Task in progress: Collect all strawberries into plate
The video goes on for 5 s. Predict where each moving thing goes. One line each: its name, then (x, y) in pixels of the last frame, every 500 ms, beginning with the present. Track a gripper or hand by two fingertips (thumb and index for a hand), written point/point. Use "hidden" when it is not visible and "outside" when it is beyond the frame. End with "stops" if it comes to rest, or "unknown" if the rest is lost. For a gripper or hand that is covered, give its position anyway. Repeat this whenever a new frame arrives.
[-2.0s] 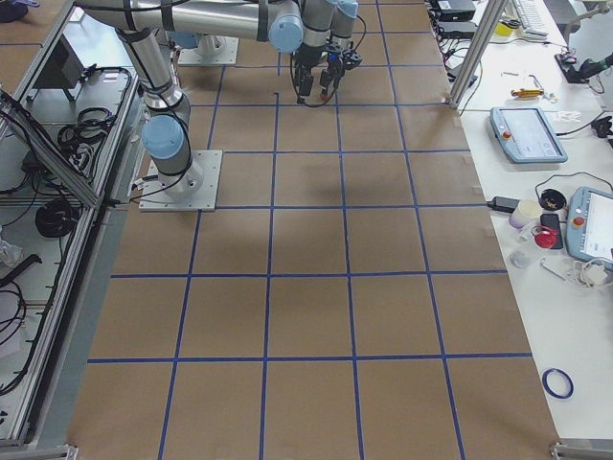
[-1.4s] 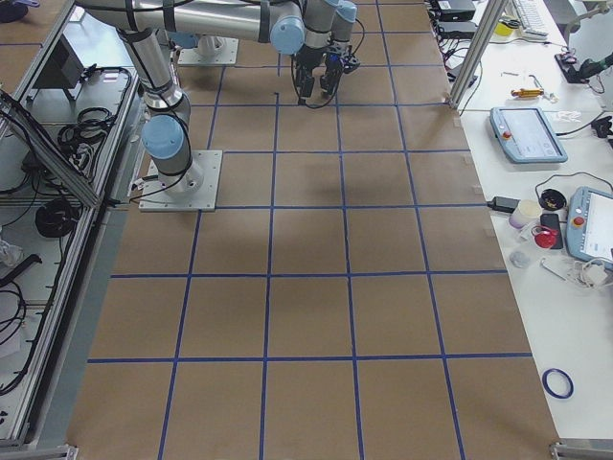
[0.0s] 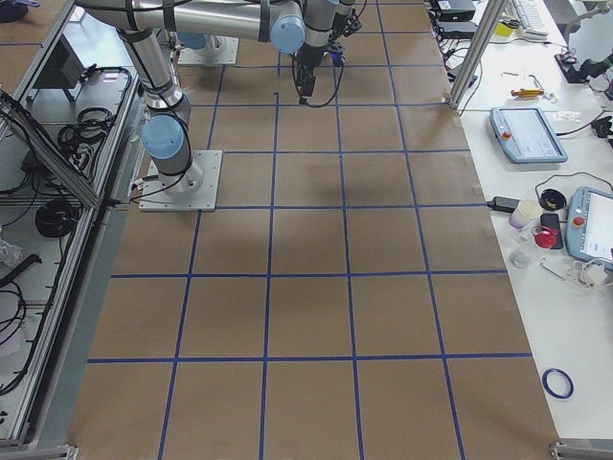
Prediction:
robot's left gripper: (328, 47)/(324, 50) (319, 37)/(314, 39) (322, 33)/(313, 39) (329, 33)/(321, 43) (320, 46)/(318, 60) (314, 66)/(317, 80) (306, 78)/(310, 91) (304, 84)/(307, 98) (302, 89)/(304, 100) (299, 88)/(301, 98) (299, 90)/(300, 95)

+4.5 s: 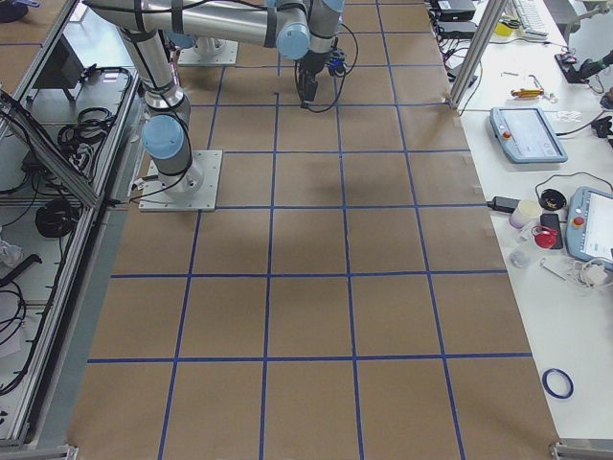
human hand: outside outside outside outside (100, 80)/(106, 79) (89, 84)/(96, 83) (70, 91)/(78, 90) (67, 94)/(74, 93) (74, 94)/(82, 92) (82, 95)/(90, 93) (93, 113)/(101, 112)
robot's left gripper: (299, 88)/(301, 98) (299, 90)/(300, 95) (302, 84)/(302, 89) (311, 59)/(310, 64) (311, 43)/(310, 47) (310, 37)/(307, 46) (326, 18)/(323, 33) outside/(337, 10) outside/(322, 0) outside outside
robot's right gripper: (300, 91)/(303, 108) (300, 91)/(303, 108) (301, 91)/(304, 108) (301, 91)/(305, 108) (301, 91)/(305, 108) (301, 92)/(305, 108) (303, 89)/(307, 106) (310, 75)/(314, 91) (311, 70)/(315, 86) (312, 70)/(316, 87) (315, 74)/(319, 91)

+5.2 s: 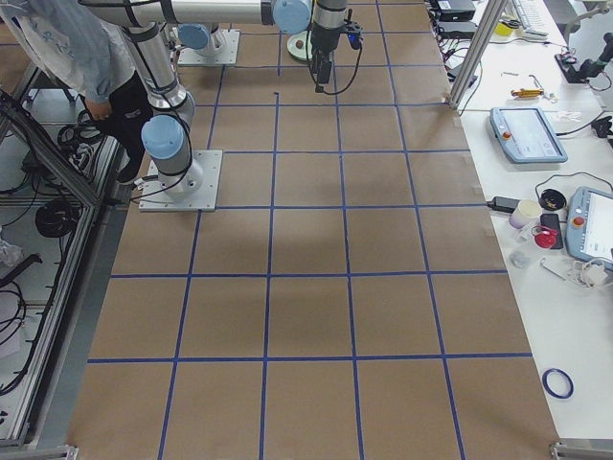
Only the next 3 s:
human hand: (96, 119)/(104, 118) (100, 138)/(109, 141) (104, 158)/(113, 164) (104, 166)/(111, 168) (97, 186)/(106, 187) (91, 207)/(100, 206) (87, 218)/(97, 217)
robot's left gripper: outside outside/(320, 2) outside/(314, 8) stops

